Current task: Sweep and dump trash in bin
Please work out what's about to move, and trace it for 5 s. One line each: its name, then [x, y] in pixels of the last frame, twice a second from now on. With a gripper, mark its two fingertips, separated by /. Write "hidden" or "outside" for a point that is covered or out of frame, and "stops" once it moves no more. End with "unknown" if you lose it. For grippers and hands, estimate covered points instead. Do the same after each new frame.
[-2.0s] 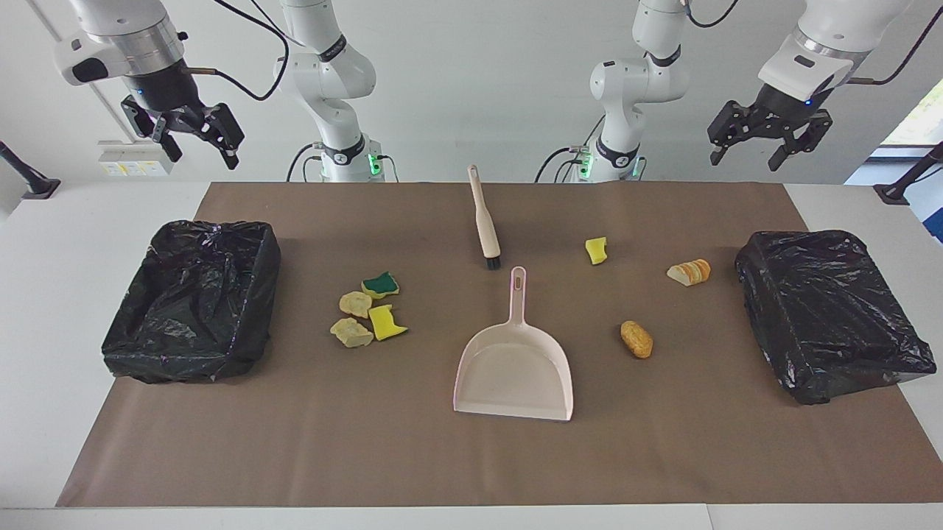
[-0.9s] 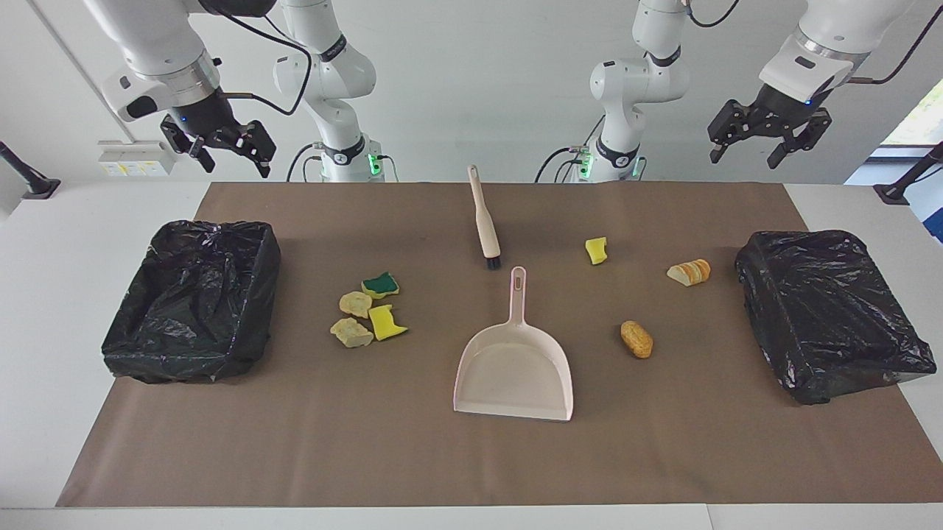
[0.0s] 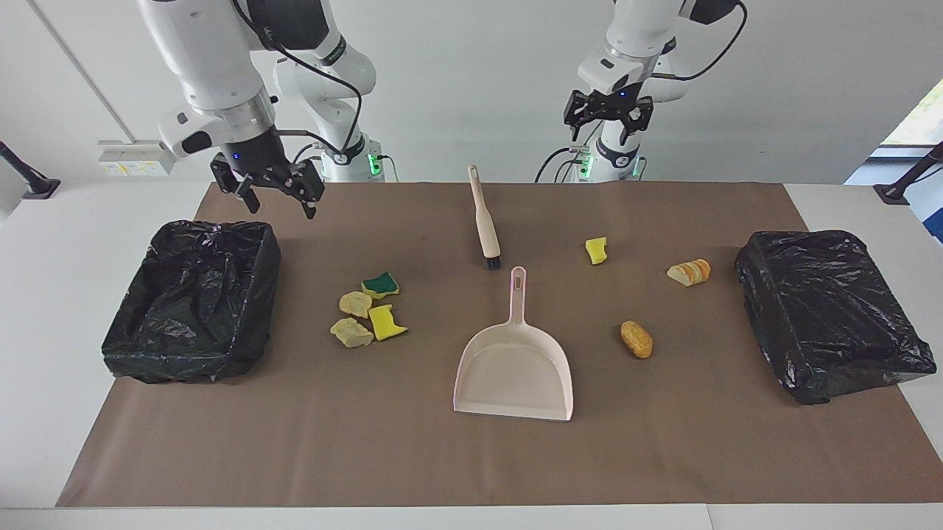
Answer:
pink dustpan: [514, 362] [514, 362] [514, 362] [514, 362] [514, 362] [514, 362] [512, 364] [515, 360] [500, 308] [497, 285] [491, 276]
beige hand brush: [485, 222] [485, 222] hidden hidden [485, 222] [485, 222] hidden [599, 224] [677, 242] [692, 247] [675, 248]
striped bread piece: [688, 272] [688, 272] [688, 272] [688, 272] [688, 272] [688, 272] [688, 272] [688, 272] [688, 272] [679, 271] [664, 270]
robot's left gripper: [578, 139]/[623, 143] [502, 156]/[541, 157] [468, 180]/[503, 181] [460, 193]/[493, 195] [471, 197]/[481, 198] [485, 195]/[494, 196] [535, 185]/[545, 186] [588, 186]/[599, 186] [651, 211]/[661, 209] [683, 226]/[692, 222] [662, 222]/[671, 219]
robot's right gripper: [257, 208]/[309, 214] [379, 292]/[425, 302] [470, 294]/[512, 305] [494, 292]/[535, 300] [495, 294]/[535, 298] [498, 298]/[526, 300] [504, 301]/[518, 301] [476, 302]/[490, 297] [440, 267]/[450, 256] [430, 260]/[434, 248] [430, 253]/[434, 243]

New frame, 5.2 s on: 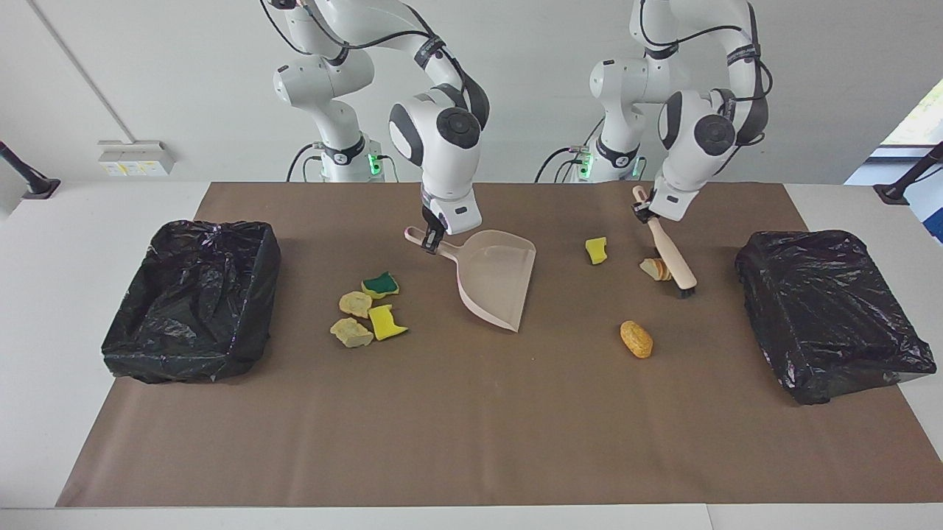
pink dustpan: [489, 272] [485, 274] [481, 274] [478, 274] [475, 274] [472, 273] [468, 273] [466, 274] [462, 277] [457, 282] [465, 280]
beige hand brush: [669, 249] [598, 245] [591, 234] [591, 223] [559, 239] [526, 251] [504, 243] [524, 254] [608, 295] [690, 341] [673, 343]
small yellow sponge piece: [595, 250] [574, 243] [563, 240] [564, 240] [531, 247] [495, 254] [482, 255] [481, 255] [478, 258] [475, 261] [483, 260]
striped bread piece: [659, 269] [585, 265] [565, 264] [566, 264] [543, 273] [514, 280] [490, 279] [470, 283] [466, 286] [463, 289] [472, 288]
robot's left gripper: [641, 222]/[651, 219] [567, 216]/[576, 214] [565, 209]/[574, 204] [555, 197]/[562, 191] [532, 228]/[541, 224] [507, 224]/[517, 223] [487, 215]/[496, 215] [497, 219]/[508, 219] [588, 261]/[599, 259] [686, 309]/[699, 310] [669, 307]/[681, 310]
robot's right gripper: [431, 252]/[436, 242] [427, 255]/[432, 245] [425, 257]/[429, 246] [419, 263]/[422, 252] [415, 267]/[417, 255] [411, 267]/[413, 255] [409, 266]/[412, 255] [406, 266]/[409, 255] stops

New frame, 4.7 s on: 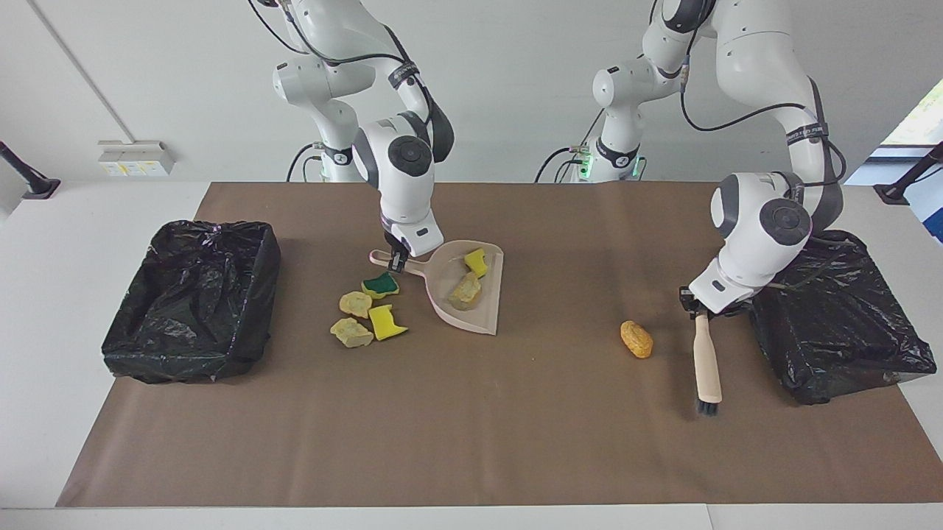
pink dustpan: [458, 283] [472, 277] [473, 277] [473, 277] [473, 277] [472, 277] [438, 274] [330, 257] [225, 240] [154, 245] [110, 250]
beige hand brush: [706, 358] [642, 329] [556, 295] [516, 265] [516, 257] [554, 241] [526, 198] [519, 203] [513, 208] stops
small yellow sponge piece: [476, 262] [489, 258] [489, 256] [480, 255] [474, 258] [473, 257] [444, 252] [342, 234] [243, 218] [182, 223] [163, 230]
striped bread piece: [464, 290] [479, 286] [479, 286] [474, 286] [466, 284] [464, 284] [430, 280] [322, 262] [217, 246] [157, 248] [148, 256]
golden oval bread roll: [637, 339] [617, 328] [542, 294] [499, 263] [495, 259] [496, 260] [466, 257] [364, 240] [264, 226] [205, 232] [198, 252]
robot's left gripper: [693, 317]/[706, 319] [646, 293]/[658, 296] [565, 262]/[575, 265] [522, 233]/[532, 236] [521, 224]/[531, 226] [552, 201]/[563, 201] [517, 162]/[528, 162] [504, 178]/[514, 178] [502, 183]/[511, 183] [501, 186]/[510, 185] [491, 188]/[518, 189]
robot's right gripper: [398, 272]/[402, 261] [412, 269]/[415, 258] [413, 269]/[416, 258] [413, 269]/[416, 258] [413, 269]/[416, 258] [411, 270]/[414, 259] [379, 262]/[383, 250] [297, 245]/[304, 232] [152, 213]/[163, 201] [49, 200]/[62, 189] [14, 218]/[25, 206]

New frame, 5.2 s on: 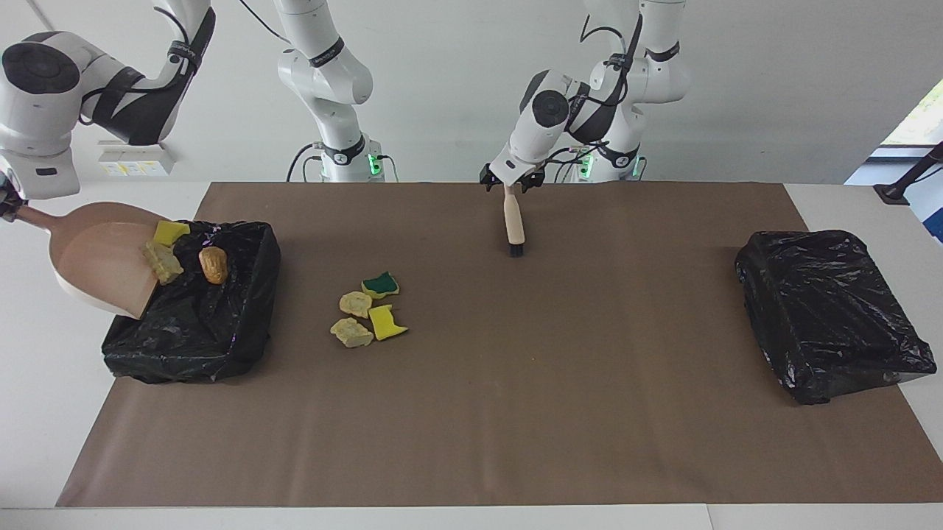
pink dustpan: [103, 252] [90, 251] [116, 219] [258, 273] [385, 333] [478, 349] [528, 342] [536, 343] stops
small yellow sponge piece: [171, 233] [172, 274] stops
striped bread piece: [161, 261] [222, 299] [222, 302] hidden [222, 302] stops
robot's left gripper: [487, 190]/[520, 192] [526, 202]/[565, 204] [611, 225]/[657, 225] [698, 203]/[749, 205] [720, 192]/[771, 192] [729, 187]/[781, 185] [736, 182]/[787, 180] [737, 181]/[789, 178] [737, 181]/[788, 178] [685, 206]/[738, 207] [579, 251]/[625, 253]
robot's right gripper: [6, 217]/[17, 204] outside [25, 163]/[42, 153] [208, 204]/[227, 198] [368, 257]/[384, 256] [468, 278]/[483, 277] [510, 278]/[524, 277] [518, 282]/[534, 281] [497, 251]/[538, 249] [494, 191]/[531, 187] [491, 174]/[525, 169]

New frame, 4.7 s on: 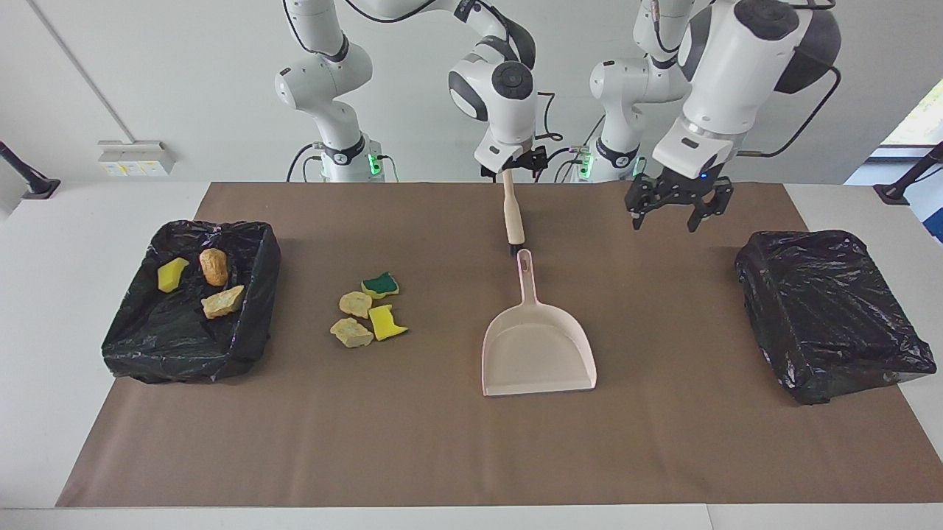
pink dustpan: [536, 343] [536, 343] [536, 343] [536, 343] [531, 344] [559, 319] [554, 305] [515, 290] [504, 285] [501, 281] [500, 276]
beige hand brush: [513, 211] [513, 211] [513, 211] [513, 210] [513, 207] [479, 199] [399, 225] [325, 284] [334, 302] [375, 300] [429, 287]
green and yellow sponge piece: [380, 286] [380, 286] [380, 286] [380, 286] [380, 286] [380, 286] [380, 286] [380, 286] [385, 282] [399, 274] [416, 266]
large yellow sponge piece: [386, 322] [386, 322] [386, 322] [386, 322] [386, 322] [386, 322] [386, 322] [386, 322] [394, 318] [422, 310] [477, 296]
small pale yellow scrap: [355, 303] [355, 303] [355, 303] [355, 303] [355, 303] [355, 303] [355, 303] [355, 303] [364, 299] [392, 292] [447, 278]
large pale yellow scrap: [351, 333] [351, 333] [351, 333] [351, 333] [351, 333] [351, 333] [351, 333] [351, 333] [363, 327] [394, 317] [452, 303]
robot's left gripper: [642, 225]/[693, 226] [552, 264]/[596, 267] [514, 288]/[554, 291] [518, 299]/[548, 301] [529, 301]/[543, 303] [579, 274]/[592, 280] [589, 275]/[598, 285] [549, 268]/[554, 278] [542, 266]/[547, 276] [538, 260]/[542, 270] [539, 256]/[544, 266]
robot's right gripper: [495, 180]/[531, 176] [488, 170]/[522, 167] [488, 170]/[521, 166] [497, 173]/[518, 170] [505, 176]/[514, 175] [479, 160]/[489, 159] [392, 175]/[403, 174] [300, 240]/[312, 239] [312, 259]/[324, 258] [362, 251]/[373, 249] [420, 244]/[430, 241]

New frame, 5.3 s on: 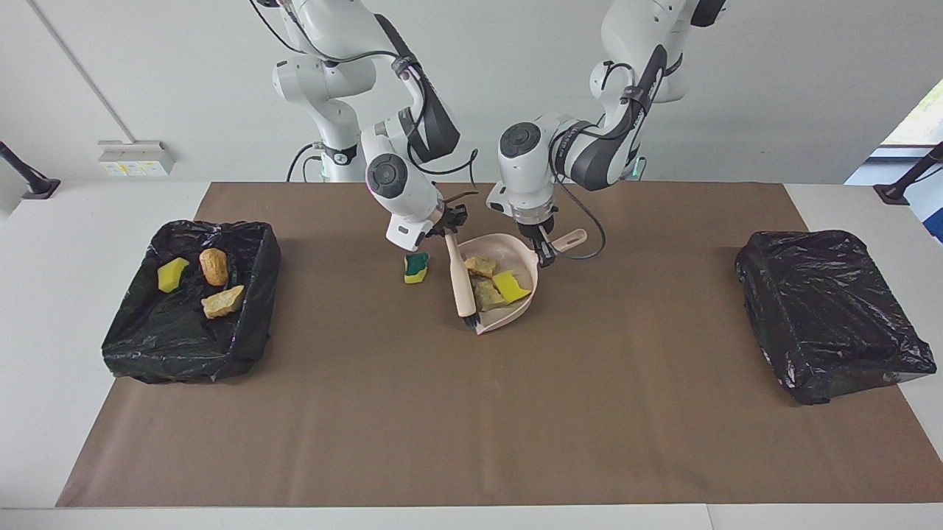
beige hand brush: [460, 278] [402, 258] [384, 249] [435, 257] [461, 251] [452, 240] [449, 237] [449, 241] [460, 233] [469, 209] [474, 191]
green and yellow sponge piece: [415, 266] [415, 266] [416, 266] [450, 266] [480, 263] [474, 255] [470, 253] [474, 253] [481, 250] [496, 246] [495, 244]
small pale yellow scrap: [479, 266] [477, 268] [479, 258] [479, 250] [498, 246] [497, 252] [495, 255] [496, 257] [501, 259] [509, 263] [510, 265]
robot's right gripper: [444, 234]/[453, 230] [386, 210]/[396, 207] [369, 206]/[379, 204] [422, 216]/[432, 213] [451, 210]/[460, 207] [439, 194]/[449, 191] [435, 194]/[445, 191] [434, 201]/[443, 198] [445, 193]/[454, 191] [455, 170]/[464, 168] [462, 150]/[472, 148]

